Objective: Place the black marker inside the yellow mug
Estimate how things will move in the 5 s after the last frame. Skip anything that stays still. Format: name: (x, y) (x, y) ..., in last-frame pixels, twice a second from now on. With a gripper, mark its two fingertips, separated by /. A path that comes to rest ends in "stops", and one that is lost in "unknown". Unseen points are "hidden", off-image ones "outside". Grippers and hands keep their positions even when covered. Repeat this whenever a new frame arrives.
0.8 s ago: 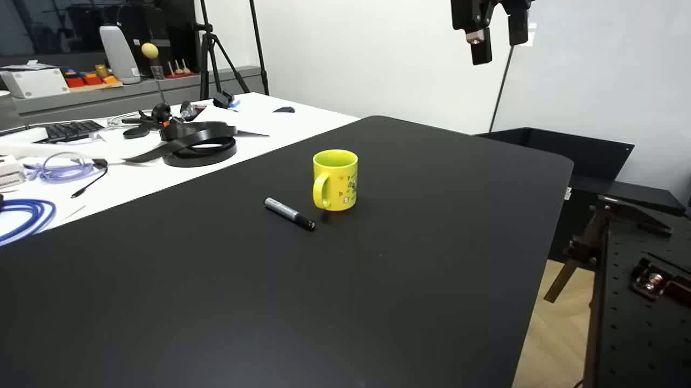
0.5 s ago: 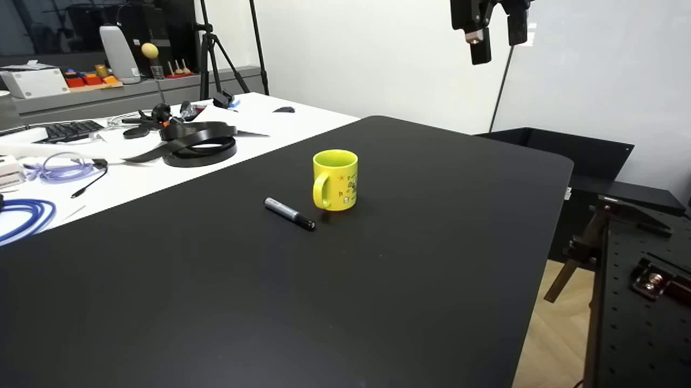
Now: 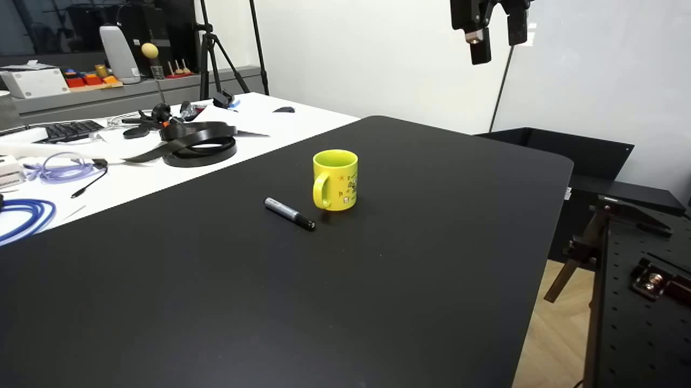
gripper: (515, 43)/(482, 61) (475, 60)/(443, 77) (376, 88)/(340, 103) (364, 99)/(330, 114) (321, 135)/(289, 157) (315, 142)/(285, 165) (306, 156)/(280, 180) (291, 170)/(266, 197) (288, 184)/(259, 209) (291, 192)/(259, 215) (298, 195)/(267, 218)

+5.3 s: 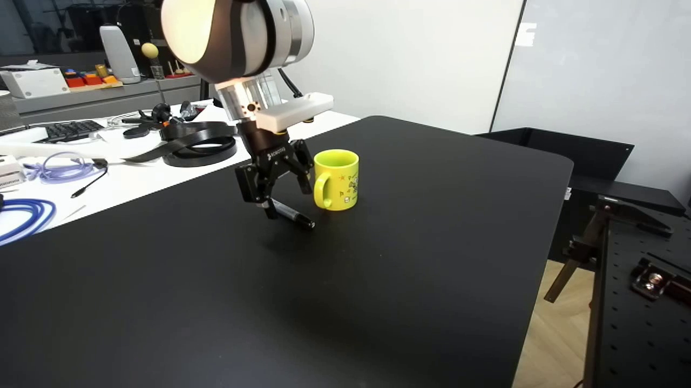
black marker with grey barrel: (289, 213) (289, 213) (289, 213) (289, 192) (289, 171) (303, 143) (343, 121) (361, 126) (360, 133) (353, 138) (353, 143)
gripper: (307, 195)/(276, 218) (307, 200)/(277, 223) (299, 210)/(284, 223) (292, 213)/(285, 218) (291, 194)/(284, 199) (304, 143)/(295, 147) (351, 124)/(342, 126) (366, 131)/(357, 132) (366, 143)/(356, 144) (358, 145)/(348, 145) (358, 148)/(349, 149)

